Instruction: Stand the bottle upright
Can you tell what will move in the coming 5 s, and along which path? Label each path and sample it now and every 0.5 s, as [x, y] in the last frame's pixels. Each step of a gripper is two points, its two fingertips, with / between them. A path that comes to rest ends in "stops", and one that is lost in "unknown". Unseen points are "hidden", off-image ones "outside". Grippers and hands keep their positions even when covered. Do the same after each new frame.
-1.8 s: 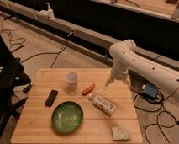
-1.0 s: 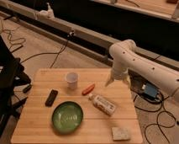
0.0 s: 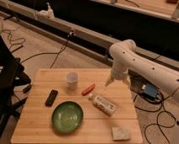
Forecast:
robot's right gripper: [128, 90]/[107, 88] [128, 90]/[107, 88] [119, 87]/[100, 85] [114, 86]/[96, 87] [113, 87]/[94, 90] [109, 88]/[92, 92] [103, 91]/[87, 95] [98, 94]/[82, 100] [98, 95]/[84, 102] [100, 95]/[86, 103] [99, 95]/[85, 103]

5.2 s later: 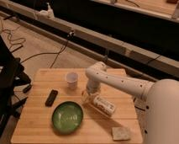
white labeled plastic bottle: [103, 105] [103, 105] [103, 105] [104, 98] [104, 93] [104, 87] [104, 82] [105, 76] [105, 67] [106, 69] [106, 70]
robot's right gripper: [98, 95]/[85, 103] [95, 97]/[88, 102] [94, 96]/[93, 97] [97, 88]/[96, 89] [101, 77]/[100, 77] [104, 72]/[102, 72] [103, 72]/[102, 72] [105, 64]/[104, 64] [105, 57]/[104, 57] [106, 59]/[105, 59] [108, 59]/[107, 59]

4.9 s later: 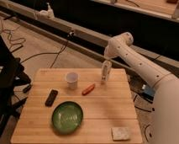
white labeled plastic bottle: [106, 70] [106, 70] [105, 71] [105, 72] [104, 74] [103, 76] [102, 76] [102, 76] [105, 72] [106, 70] [106, 70]
robot's right gripper: [108, 59]/[107, 59] [108, 59]/[107, 59] [107, 59]/[106, 59] [109, 60]/[105, 60] [113, 62]/[101, 60] [110, 62]/[100, 62] [105, 64]/[103, 64] [106, 64]/[105, 64] [108, 60]/[107, 60] [108, 59]/[107, 59] [111, 60]/[103, 60]

